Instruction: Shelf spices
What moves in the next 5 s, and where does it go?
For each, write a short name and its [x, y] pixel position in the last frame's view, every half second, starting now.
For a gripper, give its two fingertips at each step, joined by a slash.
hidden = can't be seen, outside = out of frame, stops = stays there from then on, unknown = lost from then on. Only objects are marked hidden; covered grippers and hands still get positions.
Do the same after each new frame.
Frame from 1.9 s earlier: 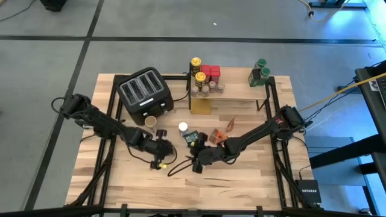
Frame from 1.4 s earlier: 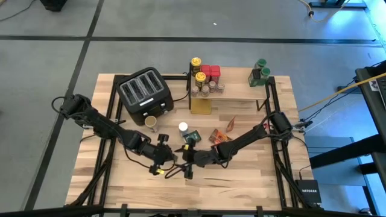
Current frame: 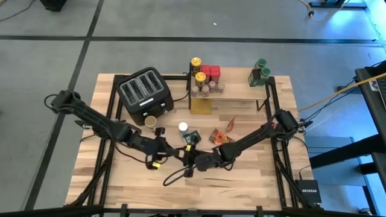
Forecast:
dark green spice tin: [173, 153] [175, 153] [205, 113] [230, 76] [242, 76] [246, 76] hidden hidden [248, 78] stops
robot's left gripper: [172, 150]/[170, 156] [170, 146]/[168, 152] [171, 129]/[171, 136] stops
robot's right gripper: [176, 157]/[177, 151] [178, 156]/[179, 150] [203, 119]/[208, 114] [229, 80]/[235, 78] [238, 77]/[244, 77] [242, 79]/[247, 79] [245, 79]/[252, 80] [245, 77]/[255, 77] [236, 78]/[246, 76] [231, 84]/[240, 82] [233, 82]/[242, 79]

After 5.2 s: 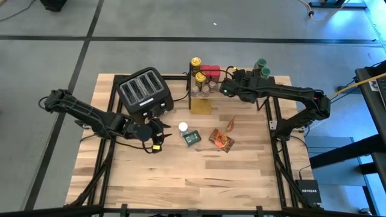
robot's left gripper: [171, 127]/[172, 134] [171, 127]/[172, 134] [170, 127]/[171, 134] [170, 127]/[171, 134] [170, 127]/[171, 134] [170, 131]/[171, 137] [181, 139]/[182, 145] [186, 135]/[187, 141] [187, 133]/[188, 139] [186, 134]/[187, 139] [183, 137]/[184, 143]
robot's right gripper: [235, 82]/[244, 80] [232, 84]/[242, 82] [234, 83]/[243, 80] [235, 81]/[245, 78] [226, 84]/[235, 80] [210, 123]/[216, 115] [203, 135]/[209, 127] stops

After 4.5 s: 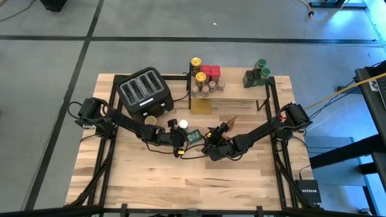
dark green spice tin: [193, 137] [192, 139] [191, 141] [191, 142] [190, 142] [191, 137] [196, 134] [216, 114] [237, 87] [241, 82] [241, 81]
robot's left gripper: [186, 134]/[187, 139] [183, 137]/[184, 143] [183, 137]/[183, 143] [173, 134]/[174, 140] [169, 136]/[170, 143] stops
robot's right gripper: [202, 135]/[208, 128] [202, 136]/[207, 129] [202, 140]/[207, 132] [193, 154]/[197, 146] [188, 147]/[194, 140] [187, 140]/[193, 133] [191, 135]/[195, 132] [215, 113]/[219, 110] [234, 87]/[239, 85] [238, 82]/[243, 81] [237, 80]/[246, 79]

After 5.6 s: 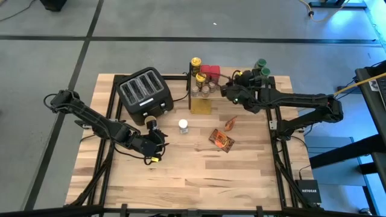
robot's right gripper: [230, 77]/[241, 74] [228, 95]/[238, 92] [232, 91]/[242, 88] [231, 91]/[241, 88] [225, 87]/[235, 84] [224, 82]/[234, 79] [226, 80]/[236, 78] [228, 79]/[238, 78] [223, 82]/[233, 78] [214, 122]/[220, 114] [203, 135]/[209, 126]

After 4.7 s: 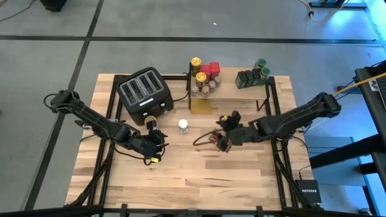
robot's left gripper: [168, 137]/[169, 143] [168, 137]/[169, 143] [177, 139]/[177, 145] [183, 128]/[183, 134] [174, 120]/[175, 126] [176, 116]/[177, 121] [178, 118]/[179, 123] [180, 127]/[179, 133] [178, 118]/[179, 124] [180, 127]/[180, 133] [178, 130]/[177, 136]
robot's right gripper: [211, 131]/[217, 122] [198, 137]/[203, 128] [203, 150]/[207, 140] [206, 147]/[211, 137] [195, 136]/[201, 127] [188, 134]/[194, 125] [187, 131]/[193, 123] [189, 131]/[194, 123] [189, 131]/[194, 123] [190, 132]/[195, 124] [188, 139]/[192, 130]

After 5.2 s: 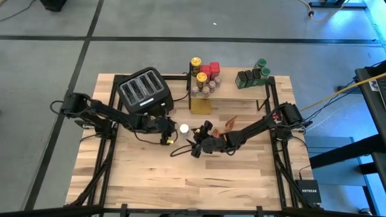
white-capped spice jar: [185, 131] [185, 133] [186, 134] [188, 134] [189, 135] [189, 134] [189, 133] [205, 118] [222, 99] [228, 77] [229, 67]
robot's left gripper: [177, 124]/[177, 130] [179, 123]/[180, 129] [180, 126]/[180, 132] [182, 133]/[181, 139] stops
robot's right gripper: [187, 139]/[191, 130] [186, 137]/[190, 128] [183, 137]/[189, 125] [183, 137]/[189, 124] [183, 136]/[189, 125] [184, 135]/[187, 127] [185, 134]/[188, 126] [192, 131]/[196, 123] [217, 99]/[225, 93] [223, 74]/[232, 71] [225, 64]/[234, 62]

